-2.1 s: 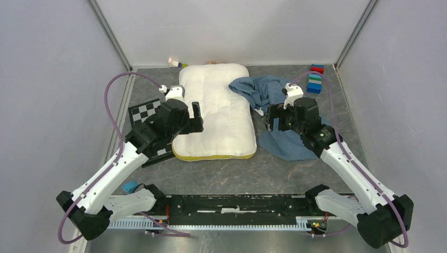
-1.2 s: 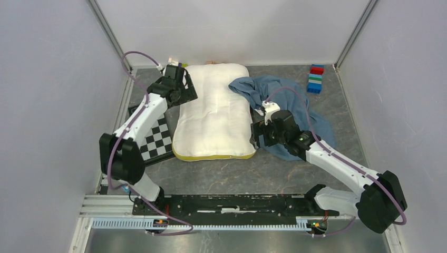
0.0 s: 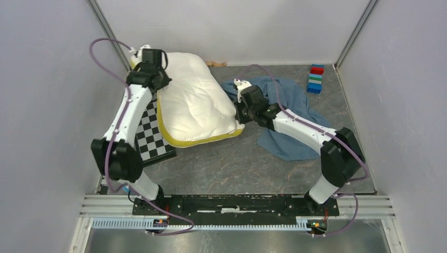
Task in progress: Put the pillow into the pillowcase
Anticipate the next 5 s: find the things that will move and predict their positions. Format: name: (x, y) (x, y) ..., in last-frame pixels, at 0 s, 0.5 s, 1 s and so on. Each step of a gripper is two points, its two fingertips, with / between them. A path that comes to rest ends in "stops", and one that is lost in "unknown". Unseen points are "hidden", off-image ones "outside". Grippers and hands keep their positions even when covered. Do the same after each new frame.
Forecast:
white pillow with yellow side: (189, 100) (175, 118) stops
blue pillowcase: (285, 114) (285, 114) (285, 114) (288, 112) (292, 111) (301, 110) (306, 108) (310, 108) (314, 114) (310, 135) (305, 156)
robot's left gripper: (164, 82)/(164, 82) (140, 107)/(156, 94) (181, 97)/(200, 90) (208, 105)/(227, 103) (231, 106)/(249, 107) (250, 111)/(266, 114) (261, 110)/(264, 110) (243, 93)/(243, 93) (225, 102)/(225, 102) (233, 140)/(233, 140) (218, 127)/(234, 131)
robot's right gripper: (237, 117)/(237, 117) (225, 112)/(240, 106) (260, 138)/(273, 135) (263, 143)/(268, 142) (317, 116)/(317, 116) (341, 91)/(341, 91) (343, 80)/(343, 80) (386, 61)/(386, 61) (423, 58)/(423, 58) (377, 76)/(386, 80) (300, 94)/(321, 96)

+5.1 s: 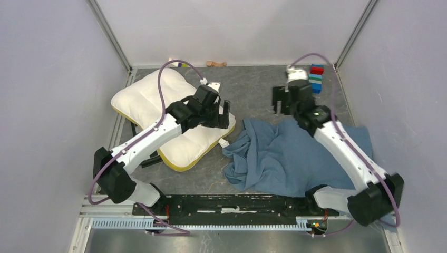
white pillow with yellow side: (172, 117) (171, 114) (171, 111) (176, 111) (176, 109) (176, 109) (175, 108) (171, 106) stops
blue pillowcase: (304, 162) (307, 164) (307, 162) (302, 152) (302, 152) (302, 152) (303, 153) (304, 153) (304, 153) (304, 150) (304, 146)
robot's left gripper: (209, 121)/(228, 124) (204, 124)/(216, 126) (202, 99)/(202, 99) (199, 101)/(199, 101) (199, 100)/(199, 100) (199, 98)/(199, 98) (197, 97)/(197, 97) (189, 94)/(189, 94) (179, 90)/(179, 90) (179, 91)/(179, 91) (182, 95)/(182, 95)
robot's right gripper: (274, 104)/(294, 103) (243, 132)/(258, 127) (243, 112)/(243, 112) (236, 111)/(250, 109) (228, 139)/(239, 136) (247, 145)/(247, 145) (266, 157)/(266, 157) (233, 130)/(239, 127) (218, 147)/(231, 138) (226, 125)/(226, 125) (212, 120)/(223, 117)

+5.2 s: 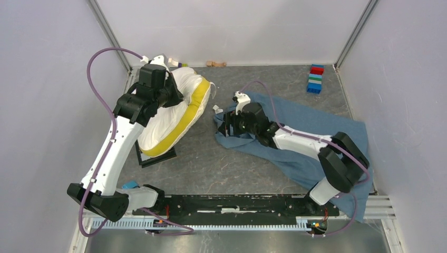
white pillow with yellow side: (170, 108) (170, 108) (170, 108) (174, 115) (174, 115) (176, 116) (190, 117) (193, 118) (200, 111) (206, 106) (206, 106)
robot's left gripper: (181, 95)/(181, 95) (181, 95)/(181, 95) (184, 96)/(184, 96) (191, 114)/(191, 114) (190, 113)/(190, 113) (195, 113)/(195, 113) (212, 123)/(212, 123) (222, 128)/(222, 128) (244, 110)/(244, 110) (228, 107)/(244, 106) (212, 135)/(230, 141)
robot's right gripper: (219, 130)/(231, 125) (225, 142)/(233, 136) (224, 164)/(224, 164) (232, 161)/(239, 154) (226, 125)/(236, 121) (239, 125)/(240, 124) (247, 116)/(247, 116) (251, 121)/(251, 121) (245, 121)/(245, 121) (245, 120)/(254, 118) (240, 150)/(252, 145)

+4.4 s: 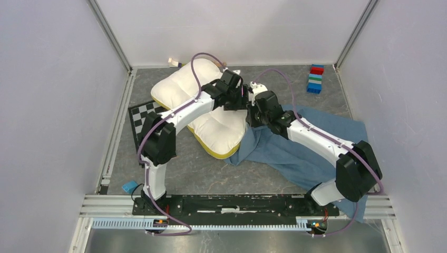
white pillow with yellow side: (206, 106) (206, 106) (207, 106) (211, 105) (219, 105) (220, 107) (220, 108) (220, 109) (218, 109) (207, 119) (204, 132)
robot's left gripper: (237, 109)/(250, 108) (211, 124)/(230, 129) (217, 140)/(227, 144) (223, 138)/(223, 138) (240, 139)/(240, 139) (244, 144)/(248, 143) (215, 129)/(233, 124) (186, 100)/(204, 95) (199, 104)/(199, 104) (195, 104)/(195, 104) (186, 144)/(194, 142)
robot's right gripper: (247, 120)/(249, 119) (242, 138)/(255, 133) (240, 157)/(250, 153) (241, 157)/(241, 157) (234, 147)/(234, 147) (237, 143)/(237, 143) (239, 134)/(247, 131) (235, 127)/(251, 122) (245, 126)/(248, 125) (249, 122)/(249, 122) (249, 130)/(253, 128)

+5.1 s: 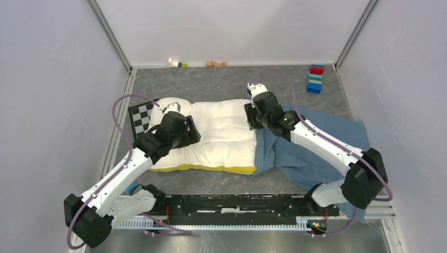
blue pillowcase: (311, 149) (311, 150) (311, 150) (311, 150) (296, 141) (297, 137) (297, 134) (297, 134) (297, 134) (298, 134) (296, 127)
robot's left gripper: (185, 139)/(200, 135) (207, 113)/(225, 108) (219, 112)/(226, 111) (224, 111)/(224, 111) (222, 111)/(222, 111) (217, 107)/(220, 104) (217, 117)/(233, 112) (203, 150)/(222, 149) (211, 152)/(214, 152) (216, 139)/(216, 139) (223, 141)/(223, 141)
robot's right gripper: (249, 121)/(257, 118) (253, 105)/(263, 102) (250, 100)/(256, 98) (251, 100)/(252, 100) (216, 93)/(216, 93) (213, 96)/(226, 94) (244, 140)/(257, 136) (253, 150)/(263, 147) (255, 146)/(255, 146) (254, 134)/(254, 134) (235, 127)/(235, 127)

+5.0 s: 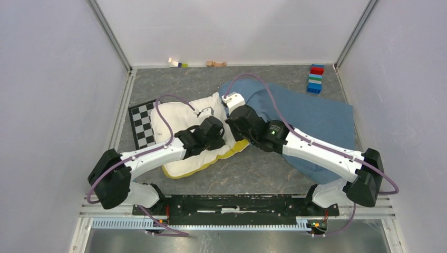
white pillow with yellow side: (204, 133) (205, 127) (208, 128) (210, 127) (212, 131) (212, 131) (212, 131) (214, 129) (218, 130) stops
robot's left gripper: (223, 141)/(223, 141) (221, 129)/(221, 129) (226, 131)/(226, 131) (230, 129)/(230, 129) (220, 132)/(234, 126) (181, 114)/(198, 105) (181, 107)/(198, 103) (200, 105)/(200, 105) (207, 101)/(207, 101) (205, 105)/(205, 105) (203, 107)/(203, 107)
robot's right gripper: (232, 128)/(232, 128) (247, 136)/(247, 136) (232, 126)/(232, 126) (221, 114)/(221, 114) (240, 139)/(250, 134) (224, 95)/(240, 88) (231, 94)/(239, 91) (227, 83)/(227, 83) (218, 98)/(224, 96) (236, 129)/(254, 122) (246, 156)/(264, 150)

